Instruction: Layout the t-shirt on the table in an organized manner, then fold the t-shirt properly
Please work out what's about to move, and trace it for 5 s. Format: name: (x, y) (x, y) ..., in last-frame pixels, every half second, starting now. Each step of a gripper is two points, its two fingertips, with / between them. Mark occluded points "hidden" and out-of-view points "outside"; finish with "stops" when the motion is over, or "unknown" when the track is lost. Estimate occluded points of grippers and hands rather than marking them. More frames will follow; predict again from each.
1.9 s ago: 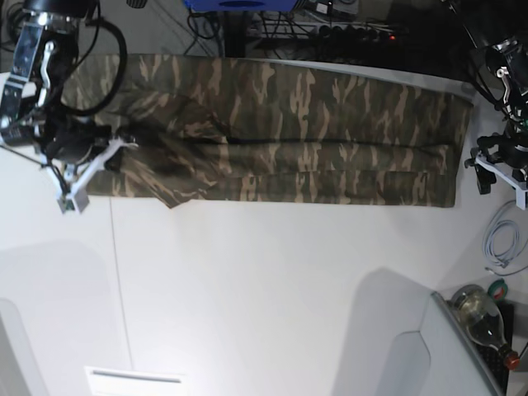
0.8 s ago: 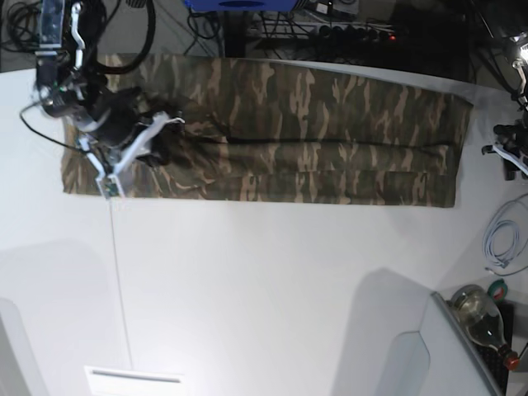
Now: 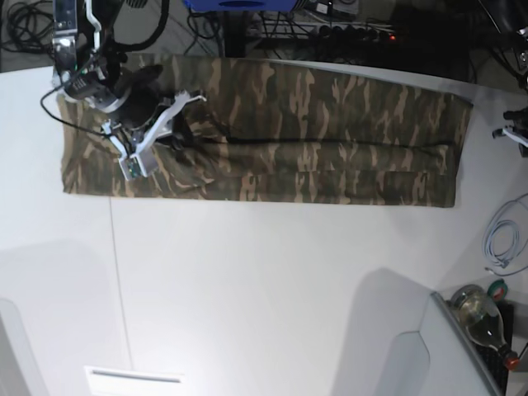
robot's left gripper: (525, 152)/(525, 152) (503, 139)/(503, 139) (496, 127)/(496, 127) (492, 135)/(492, 135) (487, 170)/(486, 170) (511, 159)/(486, 167) (486, 150)/(461, 159) (490, 175)/(462, 181) (505, 151)/(478, 159) (493, 142)/(466, 149) (487, 149)/(460, 157)
robot's right gripper: (182, 151)/(180, 152) (174, 152)/(172, 152) (177, 143)/(175, 144) (141, 205)/(139, 205) (140, 186)/(138, 186) (140, 177)/(138, 178) (142, 178)/(140, 178) (143, 180)/(141, 180) (138, 179)/(136, 179) (142, 180)/(140, 180) (144, 184)/(142, 185)

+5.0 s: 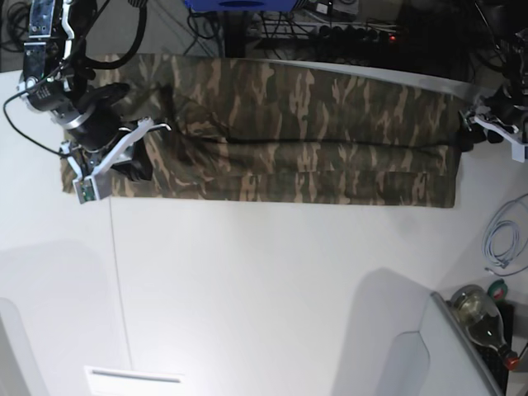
camouflage t-shirt: (259, 134) (259, 134) (259, 134) (259, 134) (259, 134) (260, 134) (261, 134) (261, 135) (257, 135) (231, 131) (216, 130)
robot's left gripper: (487, 149)/(460, 157) (482, 164)/(454, 171) (457, 170)/(431, 177) (453, 160)/(437, 164) (445, 158)/(443, 158) (451, 164)/(448, 164) (456, 167)/(453, 167) (450, 176)/(446, 175) (423, 179)/(419, 178) (346, 176)/(342, 175) (296, 155)/(292, 153)
robot's right gripper: (144, 184)/(142, 185) (148, 182)/(146, 182) (145, 186)/(143, 186) (146, 186)/(144, 187) (147, 186)/(145, 187) (147, 185)/(145, 185) (146, 185)/(144, 185) (146, 187)/(144, 187) (137, 188)/(135, 188) (82, 190)/(80, 190) (60, 185)/(58, 185)

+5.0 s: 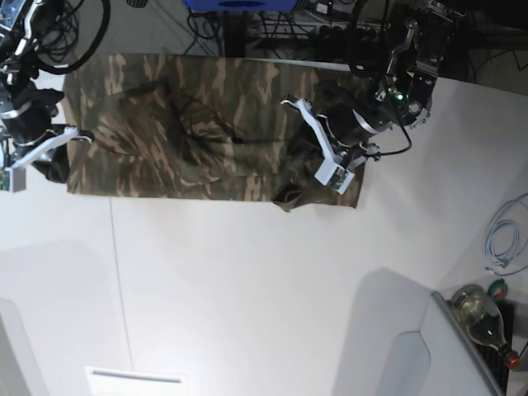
robot's left gripper: (296, 155)/(292, 153) (284, 154)/(281, 152) (279, 158)/(275, 156) (279, 156)/(276, 155) (248, 149)/(226, 133) (257, 170)/(257, 170) (258, 119)/(258, 119) (395, 158)/(395, 158) (385, 155)/(385, 155) (344, 165)/(343, 165) (322, 165)/(322, 165)
robot's right gripper: (60, 185)/(58, 185) (59, 185)/(57, 185) (59, 186)/(57, 185) (59, 185)/(57, 185) (60, 185)/(58, 185) (59, 184)/(58, 184) (55, 191)/(53, 191) (62, 146)/(39, 136) (87, 134)/(66, 123) (130, 138)/(109, 131) (100, 163)/(97, 163)

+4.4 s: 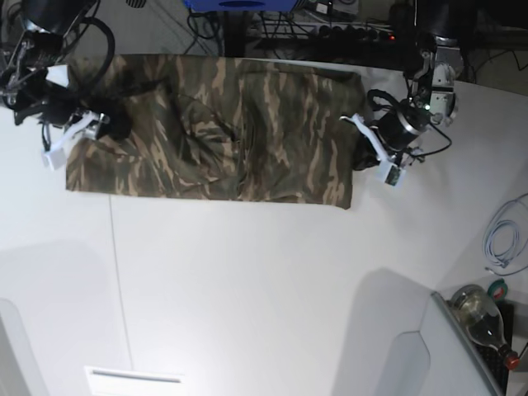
camouflage t-shirt: (214, 130) (223, 134) (233, 138) (243, 142) (246, 140) (250, 138) (254, 136) stops
robot's left gripper: (350, 163)/(350, 163) (329, 164)/(329, 164) (303, 166)/(303, 166) (305, 167)/(305, 167) (304, 169)/(304, 168) (371, 174)/(371, 174) (450, 150)/(450, 150) (458, 149)/(458, 149) (482, 133)/(482, 133) (479, 133)/(479, 133) (457, 136)/(457, 136)
robot's right gripper: (123, 139)/(102, 131) (104, 154)/(102, 153) (154, 179)/(151, 179) (227, 166)/(224, 167) (247, 160)/(245, 160) (262, 159)/(259, 160) (287, 153)/(271, 159) (332, 131)/(318, 144) (213, 183)/(212, 183) (252, 125)/(251, 126) (290, 110)/(290, 110)

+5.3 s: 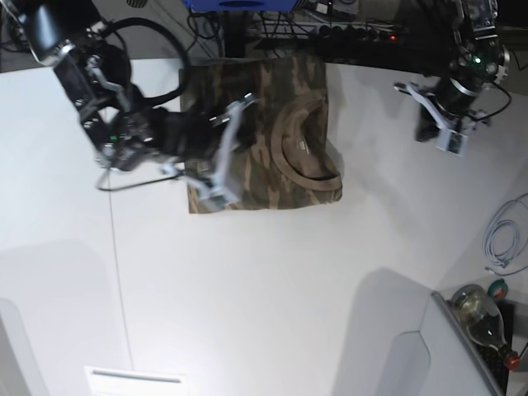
camouflage t-shirt: (258, 136) (258, 136) (258, 136) (245, 136) (238, 136) (237, 137) (234, 137) (232, 134) (230, 141) (229, 150) (228, 148)
robot's left gripper: (418, 139)/(418, 139) (383, 143)/(345, 138) (345, 143)/(309, 135) (310, 144)/(276, 136) (334, 161)/(298, 154) (305, 153)/(273, 148) (289, 152)/(262, 144) (274, 167)/(271, 164) (245, 192)/(245, 187) (227, 200)/(227, 195) (221, 209)/(221, 196)
robot's right gripper: (250, 149)/(249, 149) (210, 151)/(210, 151) (208, 149)/(207, 149) (204, 146)/(203, 147) (201, 145)/(200, 145) (201, 145)/(200, 145) (201, 144)/(200, 144) (191, 150)/(191, 151) (103, 172)/(103, 172) (85, 163)/(84, 162) (85, 165)/(84, 165)

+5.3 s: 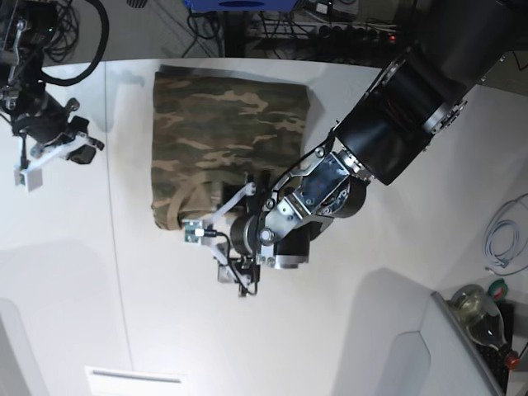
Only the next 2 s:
robot's left gripper: (222, 254)/(224, 215) (305, 228)/(305, 228) (367, 54)/(367, 54) outside (346, 5)/(346, 5)
robot's right gripper: (84, 165)/(84, 165) (65, 126)/(64, 126) (46, 40)/(45, 40) outside outside

